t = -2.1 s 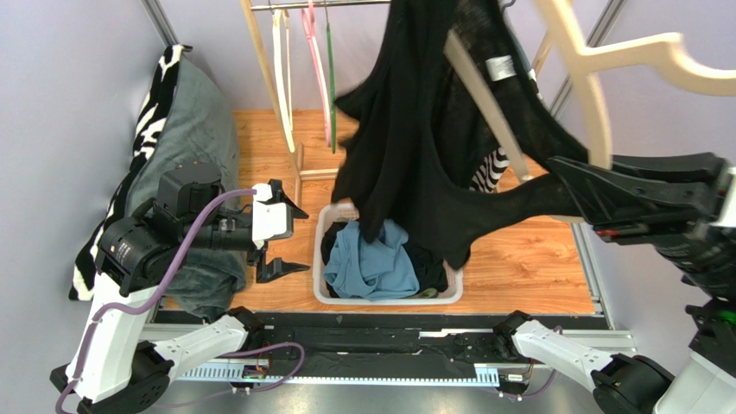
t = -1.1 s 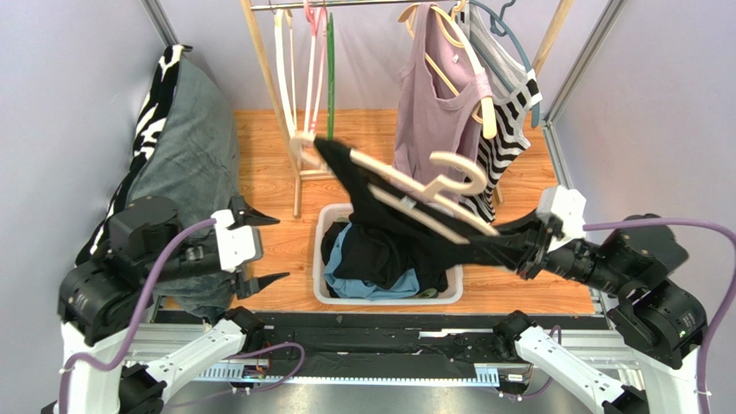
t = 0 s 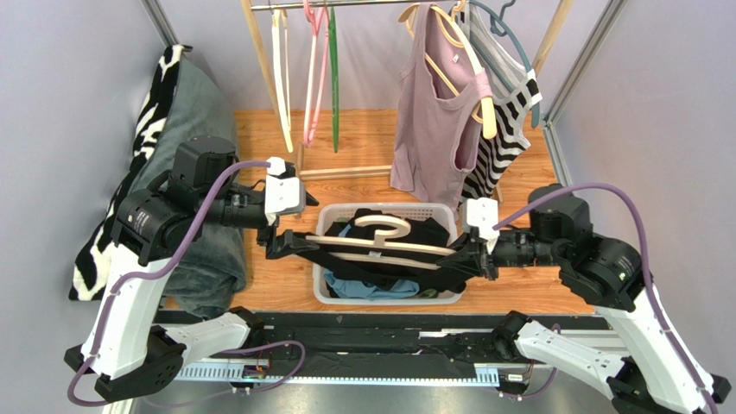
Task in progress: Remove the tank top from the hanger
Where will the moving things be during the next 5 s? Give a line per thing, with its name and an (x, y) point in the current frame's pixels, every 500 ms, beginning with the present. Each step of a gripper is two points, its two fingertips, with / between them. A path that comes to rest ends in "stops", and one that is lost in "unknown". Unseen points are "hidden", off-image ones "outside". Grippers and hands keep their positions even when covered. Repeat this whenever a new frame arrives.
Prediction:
black tank top: (382, 255) (373, 253) (368, 252) (370, 238) (368, 236) (368, 236) (368, 238) (368, 239) (370, 238) (376, 238) (376, 238)
beige hanger with rounded ends: (370, 245) (354, 240) (345, 239) (340, 209) (336, 207) (333, 209) (333, 212) stops
robot's left gripper: (318, 206)/(318, 247) (322, 229)/(318, 264) (321, 242)/(321, 243) (318, 211)/(318, 212) (311, 212)/(312, 213) (308, 213)/(309, 214) (309, 217)/(309, 218) (310, 218)/(310, 219) stops
robot's right gripper: (435, 261)/(436, 258) (415, 251)/(415, 248) (408, 245)/(408, 243) (421, 210)/(440, 176) (439, 225)/(462, 202) (421, 219)/(434, 209) (408, 215)/(430, 198) (417, 200)/(418, 200) (443, 191)/(443, 191) (487, 173)/(487, 173) (469, 198)/(469, 198)

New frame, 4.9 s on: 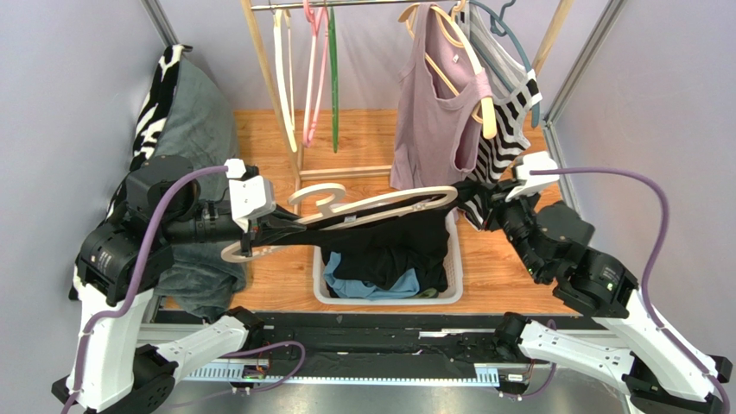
beige hanger with rounded ends: (335, 218) (343, 212) (350, 213) (355, 234) (358, 239) (369, 233) (396, 210) (405, 205) (405, 208) (434, 224) (462, 233)
robot's left gripper: (305, 223)/(306, 225) (312, 210)/(313, 212) (323, 217)/(323, 218) (331, 239)/(331, 240) (332, 236)/(332, 237) (335, 222)/(333, 243) (298, 168)/(314, 216) (320, 188)/(333, 226) (340, 185)/(346, 202) (342, 192)/(342, 192) (318, 174)/(318, 174)
robot's right gripper: (478, 185)/(478, 185) (452, 225)/(465, 216) (466, 229)/(488, 193) (416, 242)/(425, 204) (411, 260)/(413, 239) (416, 249)/(416, 248) (451, 233)/(451, 232) (455, 235)/(456, 234) (451, 239)/(451, 238) (455, 244)/(455, 242) (537, 276)/(537, 274)

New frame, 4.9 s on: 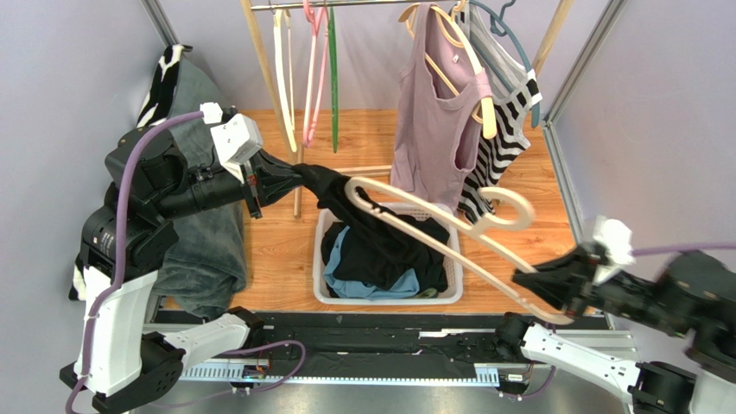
black tank top: (375, 235) (379, 243) (381, 249) (382, 253) stops
beige hanger with rounded ends: (465, 241) (451, 196) (442, 144) (426, 107) (404, 85) (390, 71) (385, 67) (385, 62) (385, 61) (374, 63) (361, 65)
robot's left gripper: (314, 174)/(314, 174) (365, 199)/(365, 199) (354, 240)/(354, 240) (354, 245)/(355, 256) (346, 237)/(351, 269) (343, 212)/(351, 250) (354, 221)/(358, 258) (331, 212)/(336, 255) (321, 218)/(326, 262) stops
robot's right gripper: (512, 274)/(512, 273) (529, 243)/(530, 242) (459, 173)/(460, 173) (438, 131)/(439, 131) (418, 109)/(419, 109) (408, 96)/(409, 95) (402, 88)/(403, 88) (404, 81)/(405, 81) (403, 80)/(404, 80) (389, 83)/(390, 83) (369, 85)/(370, 85)

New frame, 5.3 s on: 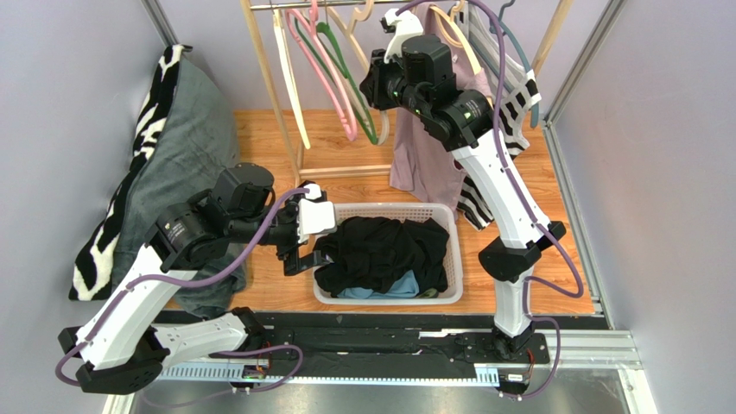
mauve tank top: (437, 115) (437, 115) (437, 114) (436, 113) (436, 112) (433, 112) (428, 112) (423, 112) (423, 123) (436, 149) (453, 141)
light wooden hanger: (453, 63) (453, 63) (453, 62) (451, 58) (453, 57) (449, 60) (445, 63) (442, 67) (443, 81) (456, 112) (470, 104)
robot's right gripper: (362, 86)/(367, 85) (410, 79)/(438, 74) (449, 73)/(481, 69) (456, 78)/(491, 73) (470, 58)/(508, 53) (461, 79)/(488, 74) (453, 85)/(461, 84) (452, 74)/(461, 72) (457, 106)/(465, 104) (484, 157)/(492, 153) (515, 174)/(523, 167)

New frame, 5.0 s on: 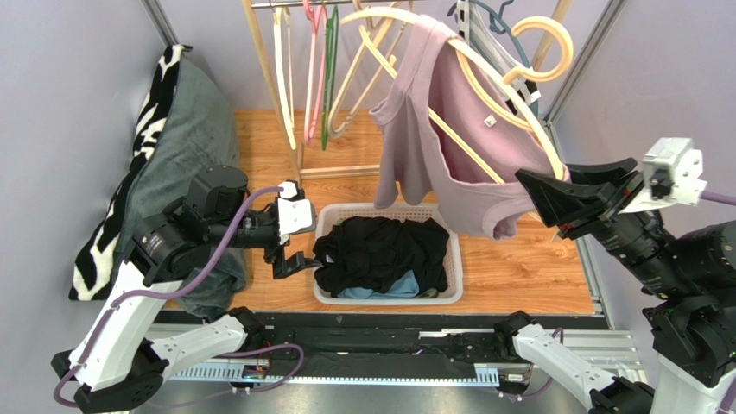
mauve tank top: (454, 140) (426, 143) (429, 138) (418, 187) (405, 238) (399, 253) (395, 256) (392, 256) (389, 256) (386, 248) (384, 238)
light wooden hanger: (471, 103) (471, 71) (449, 79) (424, 135) (397, 193) (387, 212) (382, 220) (375, 220) (366, 216) (359, 204) (355, 192)
robot's left gripper: (316, 219)/(321, 263) (314, 218)/(319, 262) (314, 217)/(319, 261) (311, 217)/(317, 262) (304, 220)/(308, 267) (309, 200)/(313, 248) (329, 194)/(329, 240) (331, 220)/(331, 221) (329, 213)/(329, 217) (329, 199)/(330, 204) (321, 187)/(322, 191)
robot's right gripper: (517, 168)/(526, 160) (519, 147)/(527, 136) (507, 146)/(515, 136) (483, 180)/(489, 169) (452, 224)/(456, 215) (452, 230)/(455, 220) (441, 229)/(443, 219) (427, 225)/(428, 215) (413, 208)/(415, 198) (438, 190)/(471, 148) (457, 197)/(495, 168)

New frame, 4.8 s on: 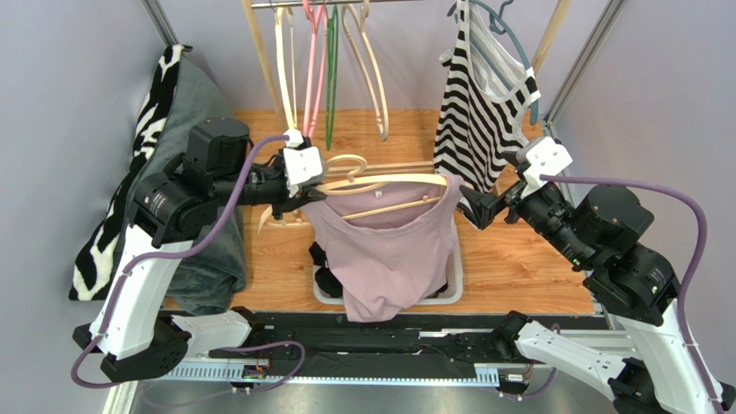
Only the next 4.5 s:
mauve tank top: (385, 240) (382, 236) (380, 235) (379, 235) (376, 237) (376, 239) (385, 236) (381, 231) (372, 243) (371, 259)
light wooden hanger: (357, 194) (352, 190) (350, 191) (349, 193) (343, 194) (341, 198) (346, 202) (361, 167) (367, 162) (371, 200)
robot's left gripper: (324, 191)/(325, 195) (320, 187)/(321, 191) (320, 190)/(321, 195) (317, 193)/(319, 197) (317, 194)/(318, 198) (317, 195)/(318, 200) (318, 199)/(319, 204) (318, 168)/(319, 173) (326, 156)/(327, 161) (344, 208)/(343, 212)
robot's right gripper: (460, 186)/(500, 153) (431, 220)/(461, 198) (432, 206)/(434, 205) (426, 205)/(457, 189) (423, 197)/(446, 187) (430, 188)/(430, 188) (464, 171)/(464, 171) (475, 193)/(475, 193) (475, 195)/(516, 173) (435, 203)/(462, 163)

